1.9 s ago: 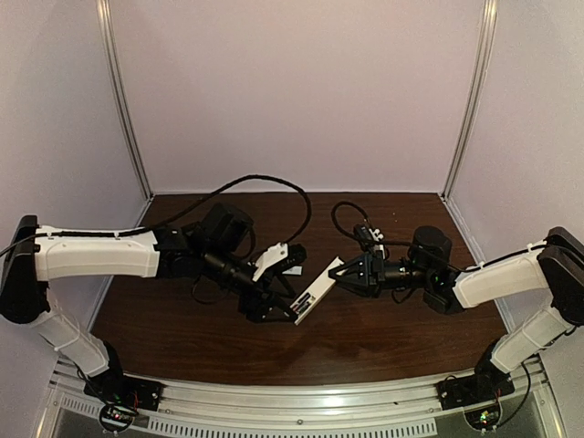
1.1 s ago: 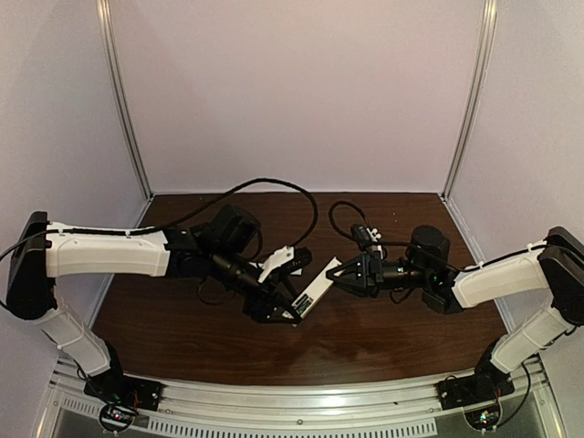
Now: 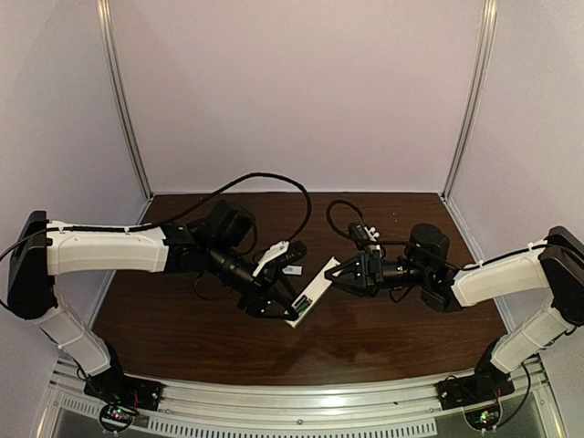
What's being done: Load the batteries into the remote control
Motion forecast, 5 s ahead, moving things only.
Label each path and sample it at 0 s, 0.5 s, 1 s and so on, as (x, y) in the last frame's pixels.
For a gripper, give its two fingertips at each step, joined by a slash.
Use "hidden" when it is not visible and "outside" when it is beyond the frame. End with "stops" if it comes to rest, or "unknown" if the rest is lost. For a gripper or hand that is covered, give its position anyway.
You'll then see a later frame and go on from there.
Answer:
white remote control: (313, 292) (312, 294) (310, 296) (309, 295) (309, 291) (335, 273) (352, 270) (356, 275) (354, 277) (349, 276) (345, 278)
dark battery: (300, 308) (300, 310) (299, 312) (298, 311) (297, 308) (322, 287) (341, 283) (345, 288) (342, 288) (336, 288) (332, 290)
left gripper: (295, 319)/(297, 315) (296, 320)/(299, 315) (298, 321)/(301, 317) (303, 318)/(305, 313) (306, 312)/(308, 308) (292, 279)/(298, 273) (285, 280)/(290, 273) (298, 279)/(304, 272) (326, 274)/(335, 267) (352, 275)/(361, 268) (355, 281)/(361, 274)
right gripper: (324, 273)/(330, 282) (324, 275)/(330, 284) (323, 277)/(329, 286) (321, 276)/(327, 284) (321, 273)/(327, 281) (346, 256)/(351, 265) (364, 254)/(369, 262) (367, 260)/(373, 269) (365, 262)/(372, 271) (360, 262)/(367, 271) (358, 261)/(366, 271)

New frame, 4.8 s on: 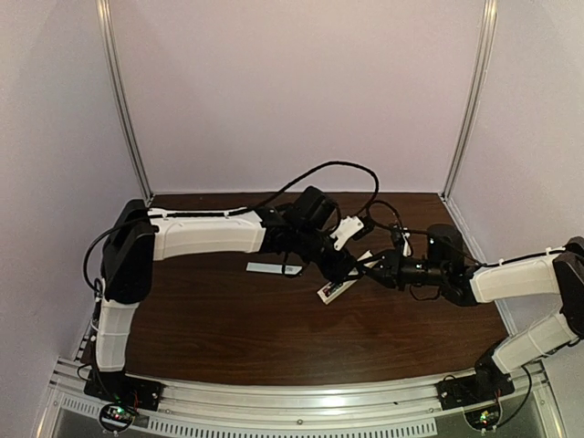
white remote control: (347, 277) (342, 280) (310, 302) (294, 312) (286, 316) stops
white battery cover: (274, 269) (274, 269) (274, 269) (274, 269) (274, 269) (274, 269) (274, 269) (274, 270) (274, 274) (275, 278) (275, 281)
dark battery: (334, 289) (329, 290) (294, 308) (278, 315) (269, 317) stops
left gripper: (357, 279)/(363, 273) (352, 283)/(356, 277) (318, 308)/(320, 298) (302, 319)/(304, 307) (293, 323)/(295, 311) (293, 309)/(295, 295) (290, 277)/(292, 269) (290, 277)/(293, 269) (290, 281)/(292, 272) (289, 284)/(292, 276) (289, 288)/(291, 279)
right gripper: (358, 263)/(365, 272) (358, 257)/(367, 269) (374, 246)/(378, 253) (380, 245)/(382, 251) stops

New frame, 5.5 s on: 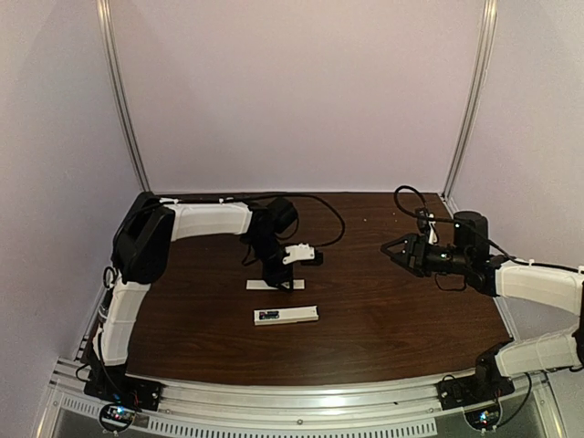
left gripper: (288, 292)/(291, 283) (290, 290)/(292, 282) (289, 291)/(292, 282) (287, 293)/(290, 284) (290, 290)/(293, 281) (292, 289)/(294, 281) (291, 290)/(293, 282) (286, 288)/(289, 280) (277, 284)/(281, 277) (277, 288)/(280, 281) (280, 290)/(284, 282)
right gripper: (381, 245)/(381, 251) (380, 247)/(381, 252) (378, 250)/(379, 254) (375, 253)/(376, 257) (376, 254)/(377, 259) (376, 254)/(377, 259) (376, 253)/(377, 258) (371, 254)/(372, 258) (361, 256)/(362, 261) (356, 260)/(357, 265) (355, 261)/(356, 266)

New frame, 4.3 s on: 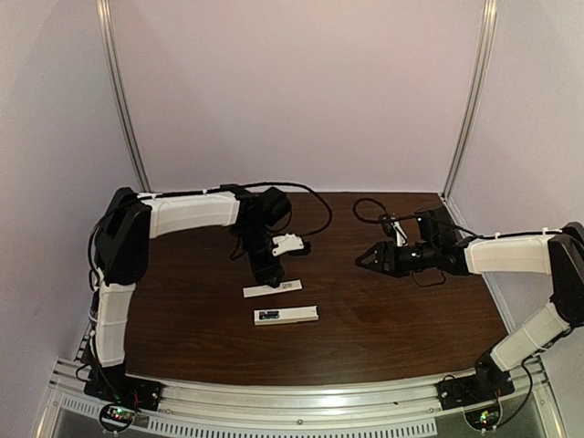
white battery cover: (272, 288) (272, 288) (273, 288) (273, 288) (273, 288) (273, 288) (278, 289) (283, 289) (288, 289) (285, 296) (276, 309)
left gripper: (276, 287)/(279, 280) (279, 289)/(283, 282) (283, 291)/(286, 283) (282, 288)/(286, 280) (256, 251)/(261, 247) (249, 239)/(253, 234) (249, 236)/(252, 231) (249, 233)/(252, 228) stops
right gripper: (356, 259)/(357, 265) (355, 260)/(356, 266) (355, 262)/(356, 267) (349, 262)/(350, 267) (310, 258)/(312, 263) (295, 283)/(297, 291) (299, 284)/(300, 292) (302, 286)/(304, 294) (306, 287)/(308, 295) (304, 294)/(306, 302) (297, 306)/(298, 314)

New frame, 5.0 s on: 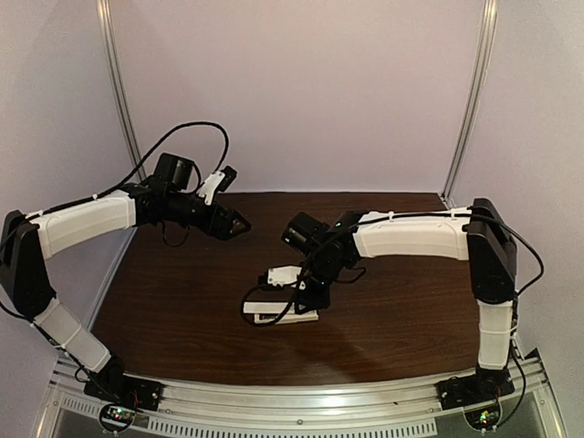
white battery cover: (276, 308) (277, 314) (279, 320) (280, 323) (280, 323) (280, 323) (280, 323) (280, 323) (280, 323) (282, 315) (288, 298)
left gripper: (247, 230)/(251, 225) (245, 239)/(249, 234) (242, 249)/(246, 244) (240, 255)/(244, 250) (212, 226)/(213, 222) (236, 272)/(238, 268) (242, 324)/(245, 319) (244, 331)/(240, 318) (251, 330)/(246, 321) (256, 324)/(253, 319) (262, 308)/(260, 303)
right gripper: (297, 306)/(298, 314) (298, 308)/(300, 317) (299, 311)/(301, 319) (300, 314)/(302, 322) (297, 305)/(298, 312) (295, 273)/(298, 279) (293, 282)/(296, 287) (294, 285)/(297, 291) (295, 288)/(298, 294) (297, 287)/(299, 293) (300, 282)/(302, 287)

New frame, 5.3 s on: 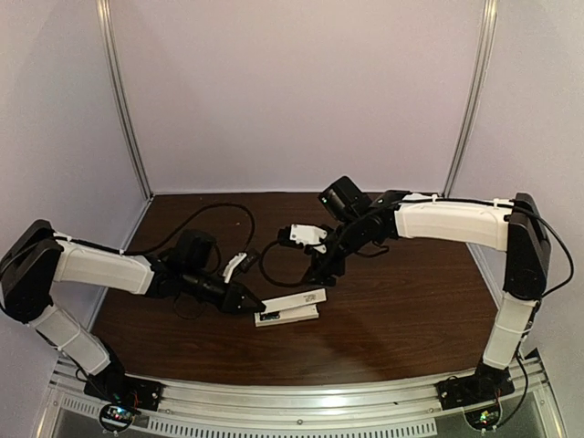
white battery cover: (292, 302) (288, 306) (285, 309) (285, 312) (285, 314) (285, 311) stops
left gripper: (266, 309)/(264, 306) (259, 313)/(259, 309) (255, 316)/(255, 312) (255, 318)/(255, 313) (256, 319)/(256, 315) (256, 315)/(256, 310) (254, 305)/(255, 300) (251, 301)/(253, 296) (256, 315)/(257, 308) (262, 318)/(260, 308) (264, 318)/(262, 308)
right gripper: (301, 279)/(304, 285) (296, 292)/(299, 298) (292, 305)/(294, 312) (291, 311)/(294, 319) stops

